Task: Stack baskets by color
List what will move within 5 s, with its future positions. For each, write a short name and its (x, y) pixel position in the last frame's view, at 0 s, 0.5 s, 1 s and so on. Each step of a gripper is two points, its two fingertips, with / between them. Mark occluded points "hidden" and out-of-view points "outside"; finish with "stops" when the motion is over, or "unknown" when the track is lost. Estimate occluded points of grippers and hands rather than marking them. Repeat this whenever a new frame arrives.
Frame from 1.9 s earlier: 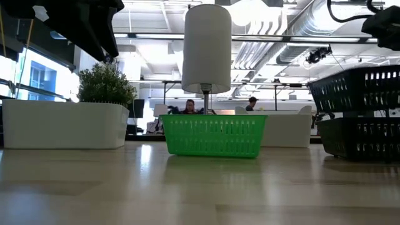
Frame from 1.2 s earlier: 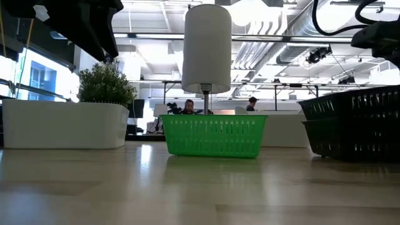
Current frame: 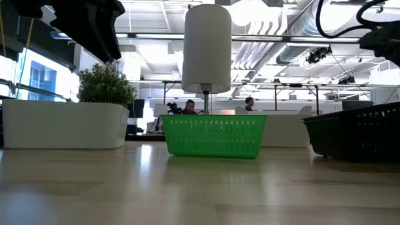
robot's left gripper: (119, 48)/(109, 50) (119, 48)/(109, 50) (119, 48)/(109, 50) (123, 46)/(113, 47) (124, 45)/(115, 46) (149, 22)/(140, 17) (177, 13)/(168, 10) (191, 44)/(186, 44) (200, 67)/(193, 68) (200, 104)/(193, 108) (198, 117)/(192, 122)
robot's right gripper: outside outside outside outside outside (365, 58)/(371, 59) (347, 58)/(352, 58) (343, 58)/(348, 58) (342, 58)/(346, 58) stops

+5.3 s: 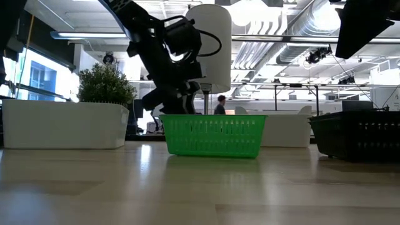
green slotted basket: hidden hidden hidden hidden (212, 67) (212, 67) (214, 84) (213, 104) (212, 124) (212, 131) (212, 131)
robot's left gripper: (196, 119)/(192, 122) (190, 123)/(190, 123) (190, 116)/(190, 116) (190, 79)/(190, 79) (184, 52)/(184, 52) (184, 50)/(184, 50) (186, 68)/(186, 68) (188, 81)/(188, 81) (189, 81)/(186, 82) (168, 52)/(163, 50) (105, 55)/(97, 52)
robot's right gripper: (339, 58)/(344, 59) (339, 58)/(344, 59) (339, 58)/(344, 59) (338, 58)/(343, 58) (337, 57)/(342, 58) (334, 56)/(339, 58) (334, 58)/(339, 59) (335, 59)/(340, 60) (335, 59)/(340, 60) (334, 59)/(340, 60) (325, 64)/(330, 64)

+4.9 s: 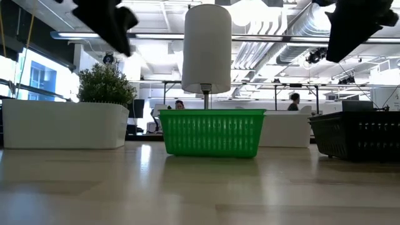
white plastic bin: (65, 124) (65, 124) (65, 124) (65, 124) (64, 125) (62, 124) (71, 116) (88, 84) (104, 60) (115, 68) (124, 73)
robot's left gripper: (127, 47)/(120, 44) (64, 67)/(52, 63) (37, 63)/(18, 60) (9, 83)/outside (13, 105)/outside (9, 115)/(6, 116) (21, 112)/(20, 112) (48, 76)/(48, 76) (65, 60)/(65, 60) (72, 65)/(72, 65) (86, 67)/(86, 67)
robot's right gripper: (329, 62)/(334, 63) (313, 65)/(317, 66) (313, 66)/(317, 66) (312, 65)/(317, 66) (310, 64)/(314, 65) (306, 63)/(310, 64) (279, 48)/(283, 52) (242, 13)/(245, 18) (230, 17)/(236, 25) (213, 15)/(220, 25) (199, 28)/(208, 38)

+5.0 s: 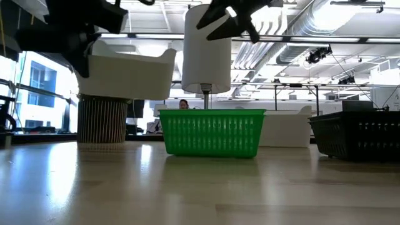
white plastic bin: (125, 74) (130, 74) (130, 76) (133, 76) (139, 79) (146, 84) (153, 89) (157, 73) (178, 48) (226, 32) (266, 41)
robot's left gripper: (87, 67)/(87, 67) (95, 68)/(95, 68) (94, 67)/(94, 67) (94, 65)/(94, 65) (104, 65)/(103, 66) (117, 64)/(110, 72) (123, 43)/(114, 47) (101, 34)/(90, 38) (94, 0)/outside (88, 5)/(83, 2) (86, 15)/(81, 12)
robot's right gripper: (197, 29)/(206, 38) (182, 44)/(191, 53) (174, 60)/(183, 70) (178, 69)/(180, 71) (183, 75)/(183, 75) (186, 80)/(186, 80) (187, 80)/(187, 80) (188, 76)/(188, 76) (204, 47)/(204, 47) (241, 25)/(241, 25) (285, 34)/(285, 34)

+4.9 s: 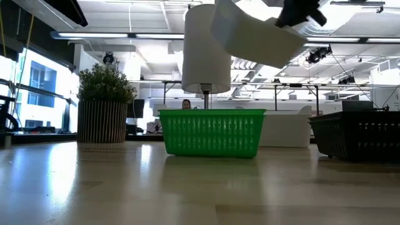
white plastic bin: (257, 36) (284, 54) (282, 66) (271, 84) (271, 100) (274, 106) (281, 108) (284, 108) (285, 109) (285, 112) (286, 113)
white plastic bin: (274, 129) (274, 129) (274, 129) (274, 129) (274, 129) (275, 125) (281, 129) (283, 129) stops
robot's left gripper: (86, 15)/(81, 13) (87, 15)/(83, 12) (87, 15)/(82, 12) (86, 15)/(81, 13) (86, 15)/(81, 13) (86, 15)/(81, 13) (90, 18)/(86, 16) (92, 23)/(89, 22) (94, 26)/(91, 25) (91, 31)/(87, 30) (67, 29)/(55, 22)
robot's right gripper: (275, 31)/(275, 31) (309, 45)/(309, 45) (310, 63)/(310, 63) (301, 83)/(301, 83) (298, 94)/(298, 94) (295, 99)/(295, 99) (305, 99)/(305, 99) (308, 102)/(308, 102) (308, 104)/(311, 104) (297, 94)/(303, 94) (289, 76)/(294, 76)

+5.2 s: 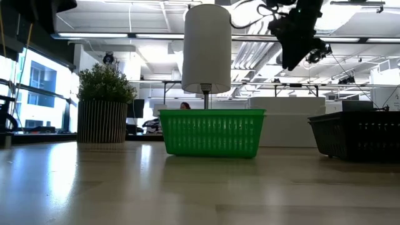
green slotted basket: hidden hidden hidden hidden hidden hidden hidden (14, 119) (64, 103) (96, 88) (106, 83)
robot's left gripper: (50, 22)/(33, 11) outside outside outside outside outside outside outside (35, 82)/(35, 82) (70, 74)/(70, 74) (84, 66)/(84, 66)
robot's right gripper: (285, 69)/(289, 70) (272, 49)/(276, 52) (264, 28)/(267, 34) (269, 20)/(272, 27) (275, 11)/(277, 18) (280, 5)/(281, 13) (283, 1)/(284, 9) (279, 13)/(281, 21) (248, 29)/(251, 36) (198, 25)/(202, 32) (178, 21)/(183, 25)

